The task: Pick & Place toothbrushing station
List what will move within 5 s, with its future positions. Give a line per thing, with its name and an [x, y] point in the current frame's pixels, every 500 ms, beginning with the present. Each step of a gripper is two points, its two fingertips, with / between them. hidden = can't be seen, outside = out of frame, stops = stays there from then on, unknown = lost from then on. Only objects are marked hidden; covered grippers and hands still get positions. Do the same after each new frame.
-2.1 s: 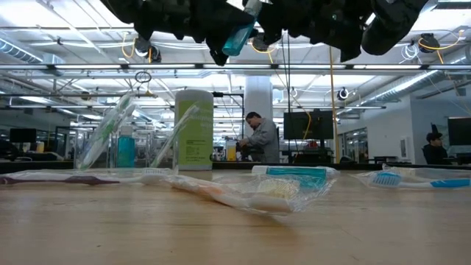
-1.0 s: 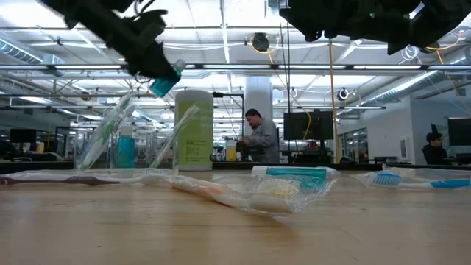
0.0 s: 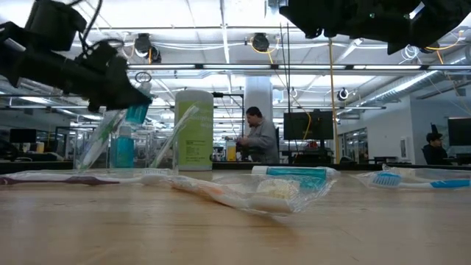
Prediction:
small blue mouthwash bottle: [139, 104] [133, 107] [132, 118] [133, 123] [133, 124] [133, 124] [136, 136] [138, 146] stops
robot's left gripper: [149, 104]/[153, 100] [143, 107]/[148, 104] [142, 122]/[148, 121] [144, 124]/[150, 122] [144, 124]/[149, 123] [144, 123]/[149, 123] [146, 120]/[152, 118] [145, 120]/[152, 119] [149, 87]/[154, 85] [161, 66]/[164, 65] [162, 66]/[166, 66]
robot's right gripper: [287, 2]/[279, 10] [287, 2]/[279, 10] [236, 31]/[237, 38] [197, 83]/[201, 88] [197, 83]/[202, 88] [197, 83]/[202, 88] [197, 81]/[202, 86] [197, 79]/[201, 84] [197, 77]/[198, 83] [208, 109]/[210, 113] [307, 139]/[304, 134]

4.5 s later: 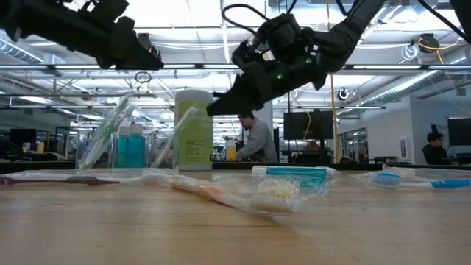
wrapped blue toothbrush: [331, 172] [331, 172] [331, 172] [331, 172] [333, 172] [334, 170] [327, 161] [286, 117] [237, 61] [205, 40] [185, 60]
robot's left gripper: [161, 66]/[164, 65] [162, 66]/[166, 66] [164, 71]/[168, 70] [168, 72]/[171, 71] [167, 72]/[171, 71] [162, 52]/[165, 49] [158, 47]/[160, 43] [150, 77]/[146, 71] [154, 59]/[151, 52] [155, 55]/[152, 48] [156, 49]/[154, 41]
robot's right gripper: [208, 109]/[210, 113] [307, 139]/[304, 134] [343, 169]/[325, 160] [334, 177]/[314, 168] [335, 181]/[326, 178] [330, 176]/[328, 175] [308, 162]/[308, 161] [273, 107]/[272, 107] [224, 33]/[224, 34] [206, 19]/[206, 19] [185, 27]/[185, 27]

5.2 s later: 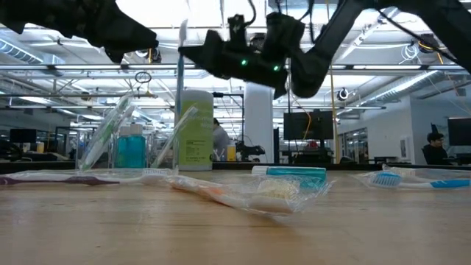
wrapped blue toothbrush: [180, 76] [174, 112] [174, 121] [176, 125] [179, 129] stops
robot's left gripper: [159, 42]/[157, 35] [159, 41]/[157, 34] [159, 43]/[156, 36] [159, 43]/[156, 36] [158, 42]/[155, 34] [153, 35]/[148, 25] [145, 30]/[138, 18] [142, 84]/[136, 76] [132, 130]/[127, 124] [131, 161]/[118, 154] [132, 180]/[122, 177]
robot's right gripper: [179, 48]/[180, 48] [173, 82]/[174, 83] [170, 99]/[171, 100] [175, 114]/[177, 115] [173, 105]/[181, 109] [184, 89]/[193, 92] [195, 98]/[202, 100] [201, 108]/[207, 110] stops

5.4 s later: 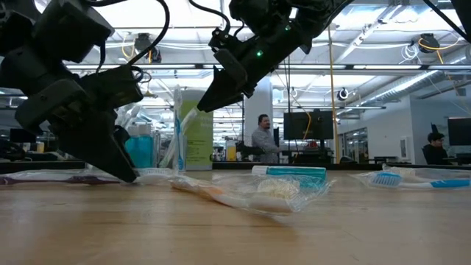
wrapped purple toothbrush: [85, 177] [88, 176] [90, 141] [98, 103] [103, 74] [102, 76] [109, 92] [113, 112] [123, 103] [130, 65] [135, 62]
robot's left gripper: [128, 188]/[123, 186] [127, 186]/[127, 186] [141, 142]/[141, 141] [150, 89]/[150, 89] [136, 58]/[136, 58] [121, 61]/[122, 61] [124, 78]/[125, 78] [128, 90]/[128, 90] [135, 84]/[135, 84] [152, 51]/[152, 51] [153, 44]/[153, 44]
robot's right gripper: [200, 108]/[206, 110] [200, 108]/[206, 110] [200, 108]/[207, 110] [206, 104]/[212, 107] [208, 107]/[214, 109] [203, 98]/[210, 101] [191, 74]/[198, 77] [185, 44]/[193, 48] [185, 38]/[193, 41] [185, 43]/[193, 45] [185, 43]/[193, 45]

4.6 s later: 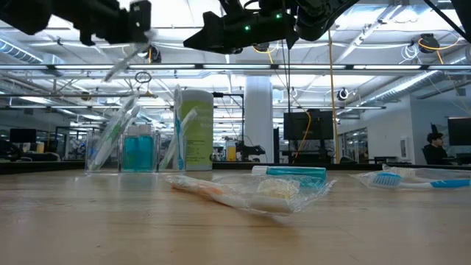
wrapped purple toothbrush: [131, 56] [135, 63] [134, 70] [133, 78] [132, 86] [129, 102] [122, 113] [118, 120] [117, 125] [121, 129] [121, 129]
robot's left gripper: [148, 40]/[149, 40] [154, 47]/[155, 47] [143, 50]/[143, 50] [158, 50]/[158, 50] [149, 64]/[149, 64] [152, 80]/[152, 80] [143, 91]/[143, 91] [135, 104]/[135, 104] [129, 102]/[134, 101] [127, 87]/[135, 85] [144, 69]/[152, 68]
robot's right gripper: [185, 43]/[193, 45] [185, 43]/[193, 45] [185, 44]/[193, 46] [185, 38]/[192, 41] [185, 43]/[192, 45] [185, 42]/[192, 44] [185, 42]/[192, 44] [185, 42]/[192, 44] [185, 42]/[192, 45] [185, 42]/[192, 45] [186, 52]/[192, 54]

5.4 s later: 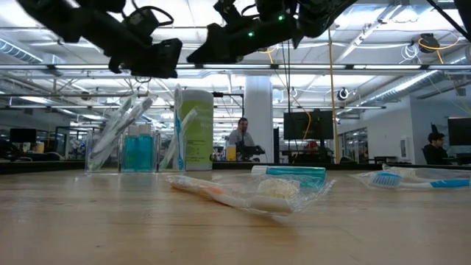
wrapped purple toothbrush: [121, 129] [121, 129] [121, 129] [121, 129] [121, 128] [120, 118] [112, 116] [101, 122] [96, 126] [101, 128] [104, 129]
clear acrylic organizer: [135, 152] [135, 152] [135, 152] [135, 152] [135, 152] [135, 152] [133, 152] [128, 152] stops
wrapped green toothbrush: [113, 132] [113, 132] [113, 132] [113, 132] [113, 132] [112, 131] [106, 131] [98, 132] stops
robot's left gripper: [170, 75]/[178, 75] [166, 76]/[173, 74] [159, 95]/[165, 94] [152, 103]/[158, 102] [155, 102]/[156, 102] [156, 86]/[156, 86] [129, 82]/[130, 82] [116, 89]/[117, 89] [112, 90]/[119, 89] [122, 72]/[129, 72] [128, 58]/[135, 58]
robot's right gripper: [189, 57]/[195, 58] [214, 64]/[218, 67] [220, 75]/[224, 77] [221, 75]/[225, 77] [220, 74]/[224, 77] [220, 74]/[224, 77] [220, 74]/[224, 77] [219, 73]/[223, 75] [220, 75]/[224, 78] [222, 82]/[225, 85] [261, 109]/[261, 112]

